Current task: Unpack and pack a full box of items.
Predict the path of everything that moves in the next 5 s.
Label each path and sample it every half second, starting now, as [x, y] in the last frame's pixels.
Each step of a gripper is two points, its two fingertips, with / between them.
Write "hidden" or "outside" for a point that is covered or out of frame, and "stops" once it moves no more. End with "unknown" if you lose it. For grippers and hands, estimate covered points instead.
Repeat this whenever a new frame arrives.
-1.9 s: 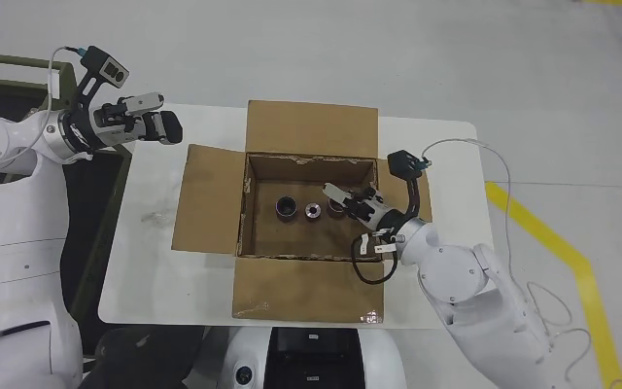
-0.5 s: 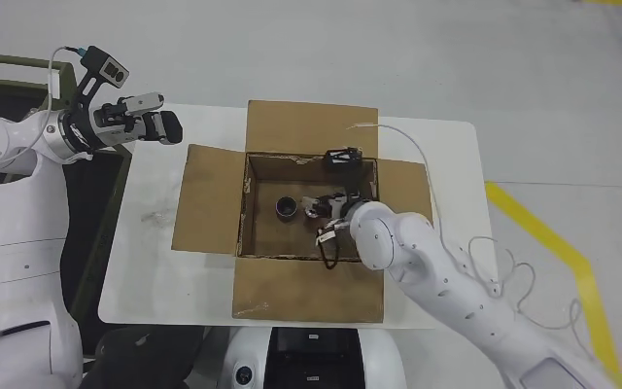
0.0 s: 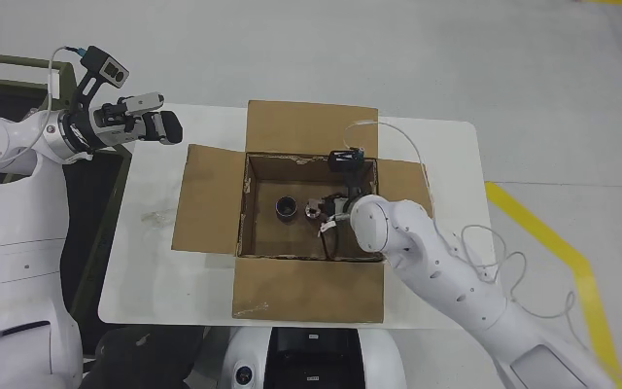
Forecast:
large metal sleeve: [336, 207] [336, 207] [336, 207] [336, 207] [335, 206] [333, 198] [347, 189] [384, 180] [429, 177] [454, 180] [458, 182]
robot's right gripper: [306, 202]/[360, 200] [313, 196]/[354, 197] [316, 200]/[354, 202] [318, 201]/[353, 203] [322, 198]/[344, 199] [316, 198]/[339, 196] [323, 191]/[349, 188] [365, 176]/[391, 177] [426, 165]/[450, 174] [453, 169]/[474, 182] [452, 173]/[471, 186]

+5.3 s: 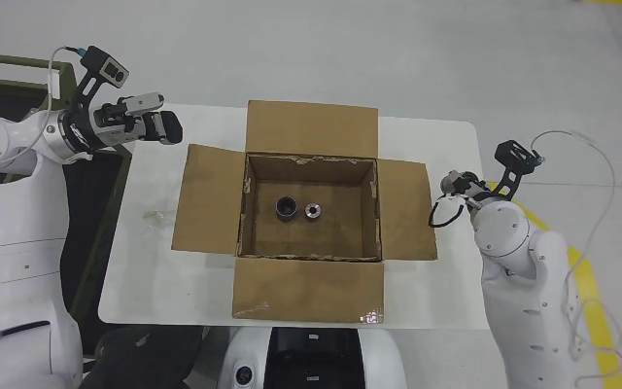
large metal sleeve: [457, 183] [464, 191] [465, 196] [466, 202] [467, 207] stops
robot's right gripper: [452, 172]/[470, 186] [458, 179]/[475, 194] [461, 189]/[478, 204] [461, 194]/[476, 210] [460, 195]/[478, 213] [464, 175]/[501, 217] [445, 157]/[497, 188] [380, 164]/[445, 166] [318, 202]/[376, 174] [294, 218]/[342, 180] [293, 219]/[335, 177]

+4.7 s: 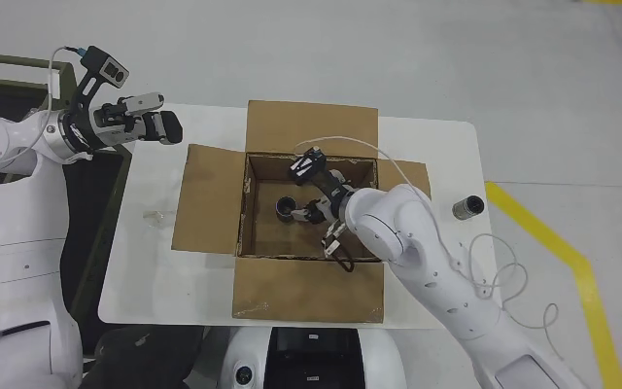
robot's right gripper: [291, 217]/[336, 177] [293, 219]/[335, 177] [297, 232]/[329, 183] [298, 231]/[327, 185] [299, 234]/[323, 190] [303, 227]/[318, 198] [307, 217]/[312, 207] [308, 215]/[314, 204] [311, 213]/[319, 201] [316, 209]/[324, 197] [316, 209]/[324, 197]

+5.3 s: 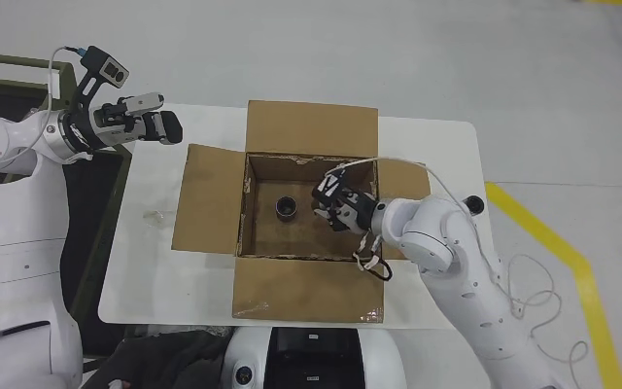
small silver bushing: [320, 204] [354, 202] [396, 199] [441, 203] [464, 215] [462, 225] [461, 233] stops
robot's right gripper: [316, 210]/[324, 198] [346, 208]/[357, 197] [390, 203]/[401, 195] [436, 204]/[448, 200] [459, 216]/[471, 215] [459, 227]/[469, 227] [456, 231]/[467, 231] [458, 227]/[468, 228] [455, 228]/[465, 229] [442, 227]/[479, 230] [445, 218]/[491, 218]

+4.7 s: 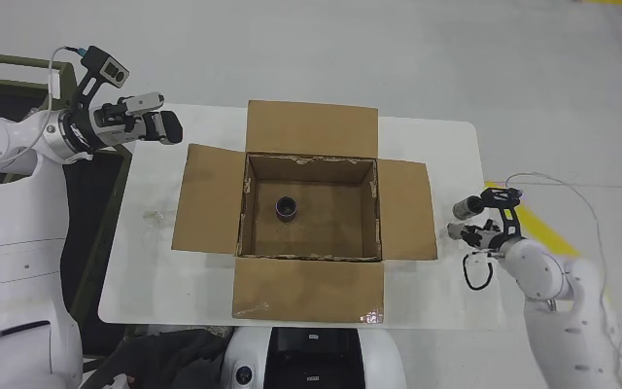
dark metal sleeve: [287, 209] [287, 209] [287, 209] [287, 209] [287, 209] [287, 209] [287, 209] [287, 209] [295, 206] [303, 204] [327, 202]
robot's right gripper: [446, 226]/[488, 228] [436, 212]/[488, 207] [384, 214]/[441, 183] [320, 223]/[360, 176] [289, 227]/[323, 183] [282, 227]/[314, 185] [273, 229]/[304, 187] [273, 224]/[297, 192] [274, 212]/[287, 194] [282, 213]/[297, 193] [312, 209]/[329, 189]

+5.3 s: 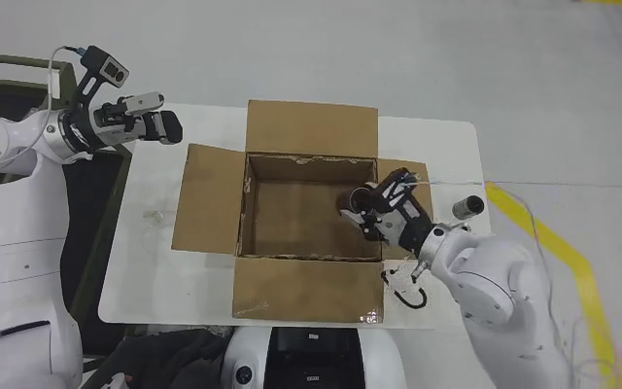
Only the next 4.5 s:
dark metal sleeve: [356, 202] [414, 219] [454, 234] [466, 247] [463, 250] [462, 251] [463, 251] [461, 256] stops
robot's right gripper: [341, 211]/[360, 192] [397, 224]/[419, 210] [442, 233]/[464, 227] [453, 245]/[474, 243] [452, 246]/[471, 246] [451, 245]/[469, 248] [453, 245]/[471, 248] [445, 247]/[473, 251] [453, 255]/[496, 261] [438, 256]/[486, 261]

